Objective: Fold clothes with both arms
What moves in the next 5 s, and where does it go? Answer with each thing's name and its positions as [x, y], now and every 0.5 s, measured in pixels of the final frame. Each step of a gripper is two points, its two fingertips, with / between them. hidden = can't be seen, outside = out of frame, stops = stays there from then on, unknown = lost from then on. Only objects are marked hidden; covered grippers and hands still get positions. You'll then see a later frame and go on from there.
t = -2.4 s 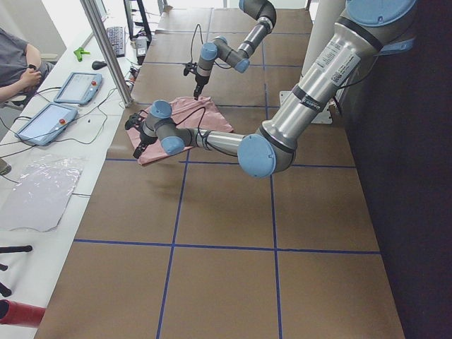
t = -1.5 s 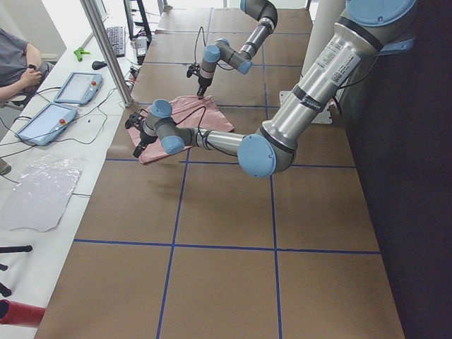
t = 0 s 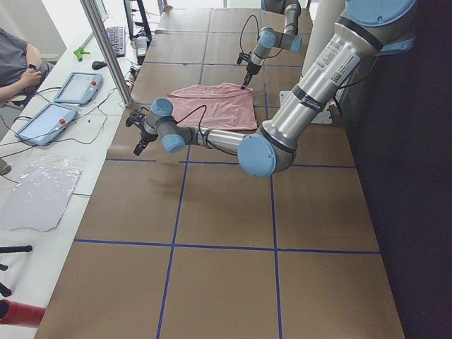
robot's left gripper: [138, 154]/[148, 142] [141, 148]/[150, 136] [174, 140]/[180, 125] [222, 134]/[225, 118] [251, 131]/[251, 117] [255, 130]/[255, 124] [255, 131]/[254, 126] [255, 130]/[254, 126] [255, 127]/[255, 127] stops

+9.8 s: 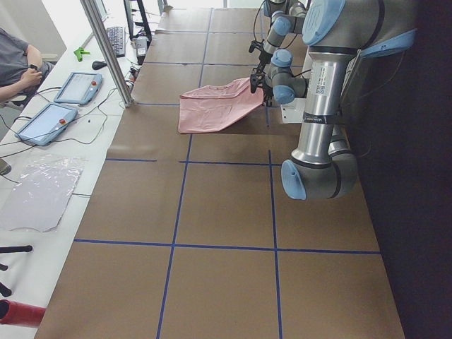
robot's left gripper: [264, 105]/[264, 105] [270, 88]/[270, 88] [243, 99]/[243, 99] [223, 112]/[223, 112] [201, 125]/[203, 118] [186, 123]/[193, 111] [157, 131]/[171, 120] [147, 181]/[164, 165] [177, 226]/[188, 204] [204, 231]/[212, 207] [204, 231]/[213, 207]
robot's right gripper: [255, 80]/[255, 80] [260, 66]/[261, 65] [236, 71]/[237, 71] [211, 84]/[212, 84] [192, 88]/[195, 83] [183, 78]/[186, 68] [182, 42]/[182, 34] [197, 11]/[195, 3] [221, 11]/[220, 5] [226, 9]/[225, 3] [227, 6]/[226, 0]

